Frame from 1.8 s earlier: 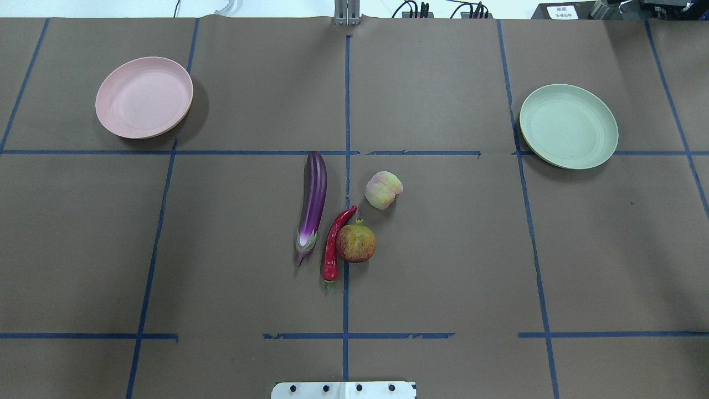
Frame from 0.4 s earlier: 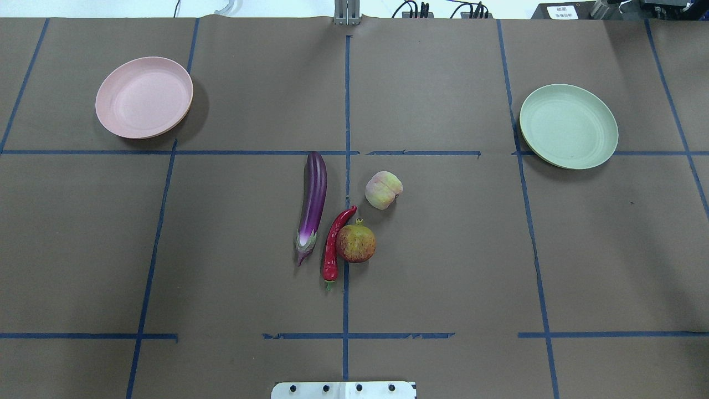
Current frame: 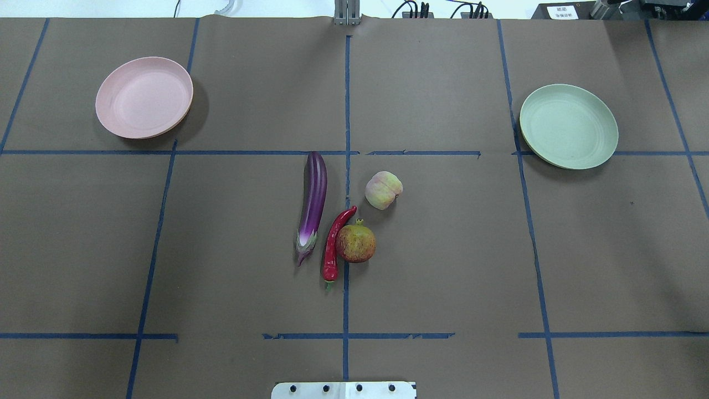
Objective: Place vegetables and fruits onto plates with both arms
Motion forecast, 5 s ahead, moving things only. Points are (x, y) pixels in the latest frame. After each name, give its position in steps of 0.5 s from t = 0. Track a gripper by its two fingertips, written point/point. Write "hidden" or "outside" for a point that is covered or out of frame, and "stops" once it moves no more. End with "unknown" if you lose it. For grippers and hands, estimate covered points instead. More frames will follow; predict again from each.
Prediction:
purple eggplant: (314, 206) (314, 206) (314, 206) (314, 206) (314, 206) (314, 206) (314, 206) (314, 206) (313, 205) (308, 194) (303, 183)
pale green-pink peach: (383, 190) (383, 190) (383, 190) (383, 190) (383, 190) (382, 190) (403, 175) (548, 135) (608, 129) hidden hidden
robot's left gripper: outside outside outside outside outside outside outside (50, 165)/(88, 164) (198, 199)/(242, 199) (278, 220)/(320, 220) (297, 221)/(328, 221)
robot's right gripper: outside (592, 178)/(638, 180) (442, 183)/(487, 194) (379, 173)/(417, 196) (364, 177)/(397, 201) (363, 183)/(394, 204) (418, 154)/(445, 170) (542, 129)/(576, 135) (586, 132)/(618, 133) (570, 129)/(606, 130) (553, 145)/(594, 150)

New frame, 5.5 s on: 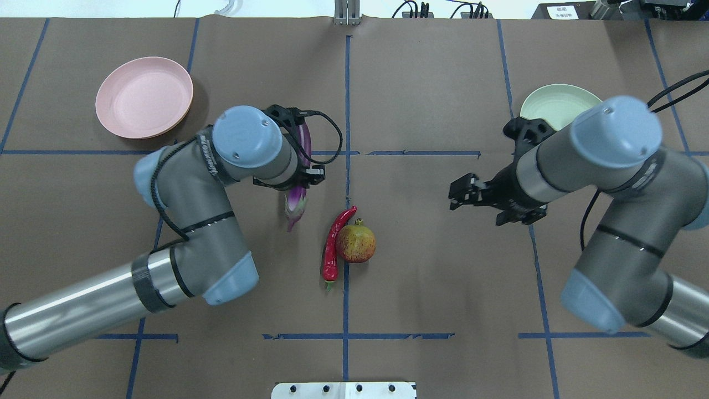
purple eggplant: (298, 172) (199, 113) (137, 85) (116, 85) (132, 84) (140, 87) stops
red chili pepper: (333, 243) (333, 243) (333, 243) (333, 243) (331, 243) (331, 243) (331, 243) (331, 243) (331, 243) (331, 243) (308, 181)
reddish pomegranate: (356, 243) (356, 243) (356, 243) (355, 243) (350, 240) (355, 224) (447, 168) (548, 107) (572, 97) (577, 103) (586, 102)
robot's left gripper: (289, 185)/(303, 184) (183, 116)/(197, 117) (114, 96)/(128, 100) (102, 98)/(116, 102) (117, 90)/(135, 95) (153, 106)/(191, 112) (252, 184)/(291, 180) (296, 226)/(338, 225) (304, 255)/(346, 256) (317, 266)/(343, 267) (313, 222)/(325, 222)
robot's right gripper: (453, 205)/(495, 219) (366, 225)/(408, 244) (342, 228)/(382, 247) (332, 231)/(371, 249) (331, 229)/(365, 248) (360, 198)/(394, 221) (460, 136)/(494, 155) (533, 97)/(570, 108) (558, 93)/(595, 102) (551, 95)/(592, 104) (574, 124)/(617, 136)

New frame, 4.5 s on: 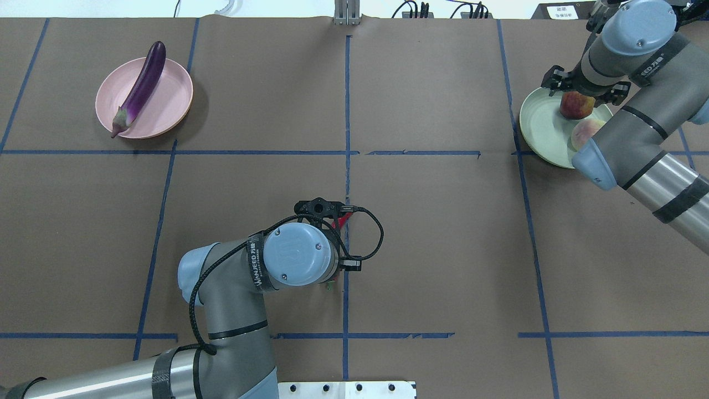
red chili pepper: (331, 243) (307, 176) (246, 139) (179, 106) (153, 99) (153, 107) stops
robot's left gripper: (319, 266)/(342, 267) (310, 215)/(322, 215) (192, 122)/(205, 123) (135, 108)/(149, 110) (102, 110)/(139, 113) outside/(17, 163) outside outside outside outside outside
robot's right gripper: (551, 96)/(592, 106) (577, 127)/(620, 139) (628, 145)/(673, 164) (657, 155)/(703, 177) (694, 154)/outside outside outside outside outside outside outside

